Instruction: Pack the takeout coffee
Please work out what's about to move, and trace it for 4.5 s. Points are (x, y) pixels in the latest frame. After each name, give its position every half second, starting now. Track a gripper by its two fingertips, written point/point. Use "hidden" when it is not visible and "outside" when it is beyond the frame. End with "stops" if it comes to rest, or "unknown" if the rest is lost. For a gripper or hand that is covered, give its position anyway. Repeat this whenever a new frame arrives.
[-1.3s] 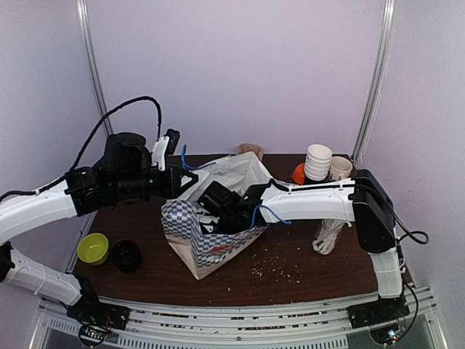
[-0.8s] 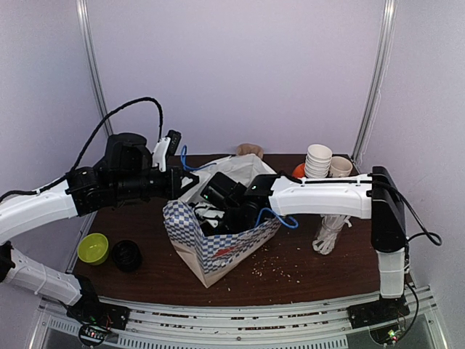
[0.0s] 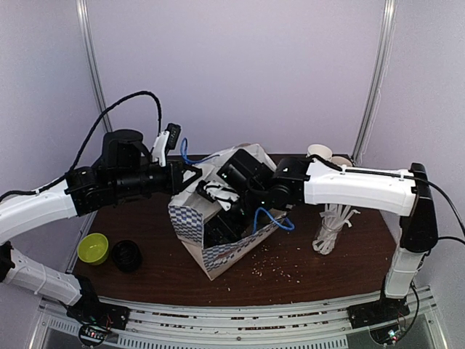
blue checkered paper bag: (225, 212) (225, 219) (225, 221) (230, 223) (235, 248) (220, 269) (222, 266) (227, 226) (217, 217) (210, 211)
coffee cup with black lid: hidden hidden hidden (216, 248) (215, 261) (209, 270) (210, 268) (207, 248) hidden hidden
brown cardboard cup carrier: hidden hidden hidden (236, 239) (239, 256) (236, 265) (237, 263) (228, 243) hidden hidden
robot's left gripper: (200, 173)/(200, 173) (199, 184)/(199, 184) (197, 187)/(197, 187) (200, 187)/(200, 187) (212, 214)/(212, 214) (204, 214)/(204, 214) (205, 213)/(206, 213) (201, 193)/(201, 193) (191, 179)/(213, 196) (144, 147)/(174, 155)
robot's right gripper: (207, 239)/(229, 218) (205, 212)/(229, 191) (224, 172)/(250, 152) (259, 158)/(292, 142) (270, 160)/(304, 147) (284, 153)/(319, 143) (281, 156)/(316, 146) (278, 160)/(312, 151) (279, 159)/(313, 151) (286, 153)/(321, 148)

